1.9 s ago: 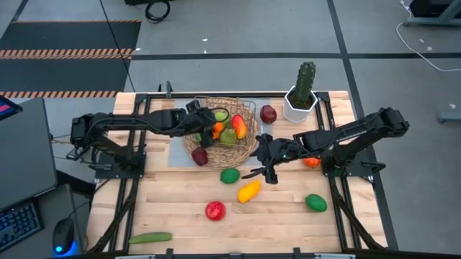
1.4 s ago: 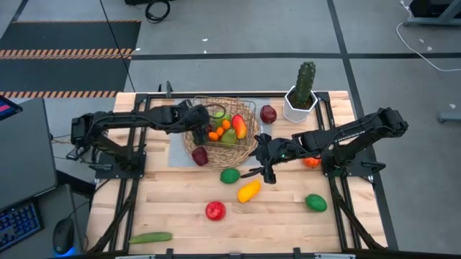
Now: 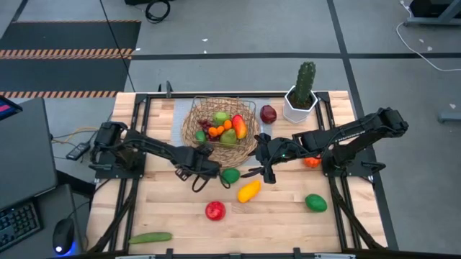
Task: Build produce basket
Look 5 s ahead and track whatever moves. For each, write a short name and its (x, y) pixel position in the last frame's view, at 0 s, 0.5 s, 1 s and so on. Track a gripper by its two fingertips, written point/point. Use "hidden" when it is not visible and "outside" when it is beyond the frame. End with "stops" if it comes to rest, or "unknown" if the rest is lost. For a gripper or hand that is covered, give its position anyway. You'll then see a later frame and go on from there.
dark red apple: hidden hidden hidden (206, 160) hidden hidden hidden hidden hidden (201, 129) (205, 128)
wire basket: (223, 122) (223, 122) (225, 121) (225, 121) (225, 121) (224, 122) (220, 124) stops
robot's left gripper: (204, 152)/(193, 164) (204, 149)/(192, 161) (198, 155)/(188, 165) (205, 148)/(198, 158) (209, 114)/(208, 127) (202, 103)/(206, 118) (198, 112)/(201, 128) (201, 127)/(201, 143) (200, 124)/(200, 140) (186, 104)/(188, 121) (174, 117)/(177, 133)

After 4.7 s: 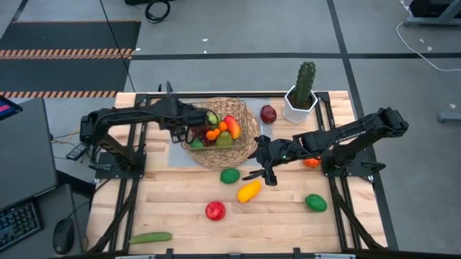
dark red apple: (201, 129) (207, 127) stops
wire basket: (214, 127) (220, 125) stops
yellow mango: (249, 191) (249, 191) (249, 191) (249, 191) (249, 191) (246, 195) (243, 201) (239, 202) (239, 201) (238, 204) (235, 205)
green pear: (224, 140) (230, 139) stops
green apple: (213, 121) (219, 120) stops
small orange fruit cluster: (217, 131) (223, 130) stops
small green lime: (196, 144) (202, 143) stops
robot's left gripper: (174, 109)/(178, 126) (182, 116)/(185, 131) (174, 108)/(177, 122) (176, 111)/(184, 122) (195, 137)/(202, 146) (200, 148)/(205, 157) (201, 150)/(205, 159) stops
robot's right gripper: (250, 172)/(248, 159) (250, 172)/(248, 159) (250, 172)/(248, 158) (251, 151)/(254, 138) (254, 176)/(253, 164) (255, 199)/(252, 186) (245, 206)/(242, 187) (242, 210)/(239, 193) (238, 203)/(236, 189) (238, 215)/(236, 199) (236, 213)/(235, 198)

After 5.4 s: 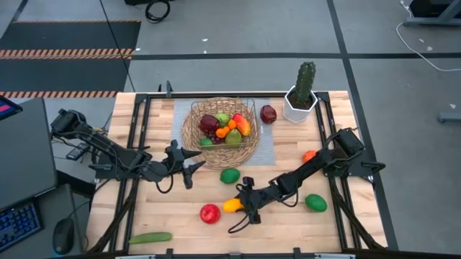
yellow mango: (235, 205) (232, 181) (243, 120) (241, 123) (245, 132) stops
green avocado: (230, 176) (230, 176) (230, 176) (230, 176) (230, 176) (230, 176) (229, 176) (228, 177) (233, 158) (238, 139) (241, 123)
robot's right gripper: (236, 210)/(235, 200) (232, 187)/(232, 174) (240, 125)/(247, 115) (238, 125)/(246, 114) (234, 139)/(242, 122) (233, 178)/(236, 159) (227, 188)/(229, 170) (227, 186)/(229, 169) (225, 182)/(227, 168) (230, 136)/(237, 122) (235, 129)/(245, 112)

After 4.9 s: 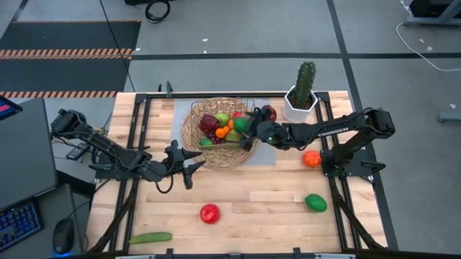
green avocado: (242, 124) (238, 116) (240, 121) stops
red pomegranate: (210, 214) (210, 214) (210, 214) (210, 214) (209, 217) (209, 216) (212, 199) (218, 164) (223, 129) (226, 134) (227, 135)
robot's left gripper: (202, 153)/(206, 161) (202, 153)/(206, 161) (203, 153)/(206, 160) (203, 155)/(206, 163) (203, 155)/(206, 163) (203, 155)/(206, 163) (203, 155)/(206, 163) (203, 155)/(206, 163) (203, 155)/(206, 163) (203, 155)/(206, 163) (205, 162)/(207, 170)
robot's right gripper: (235, 129)/(245, 113) (235, 135)/(245, 119) (226, 198)/(227, 178) (210, 220)/(210, 198) (207, 230)/(206, 209) (206, 228)/(205, 208) (211, 206)/(211, 186) (217, 151)/(222, 132) (217, 137)/(223, 118) (216, 147)/(221, 127) (230, 188)/(233, 167)

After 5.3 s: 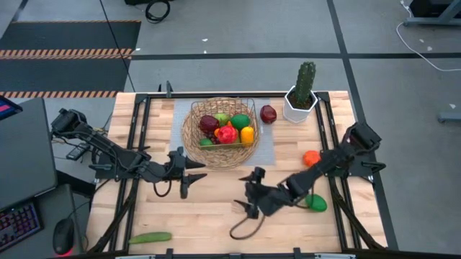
green cucumber: (151, 237) (151, 237) (151, 237) (151, 237) hidden hidden hidden (179, 190) (199, 161) (218, 129) hidden
robot's left gripper: (205, 166)/(207, 174) (206, 174)/(206, 183) (197, 197)/(197, 206) (173, 225)/(174, 236) (155, 234)/(159, 251) (152, 233)/(155, 250) (151, 229)/(154, 241) (161, 201)/(162, 207) (203, 153)/(203, 159) (221, 116)/(222, 122) (222, 104)/(223, 111)
robot's right gripper: (235, 200)/(239, 180) (246, 210)/(249, 190) (252, 210)/(255, 191) stops

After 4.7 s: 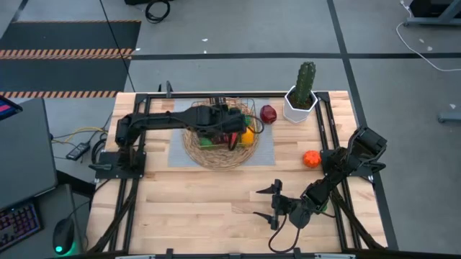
robot's left gripper: (224, 109)/(225, 116) (222, 103)/(223, 110) (222, 103)/(224, 113) (220, 113)/(224, 124) (225, 137)/(228, 147) (224, 163)/(228, 172) (220, 180)/(224, 188) (240, 197)/(242, 205) (254, 179)/(254, 181) (270, 166)/(270, 166) (256, 162)/(256, 162)

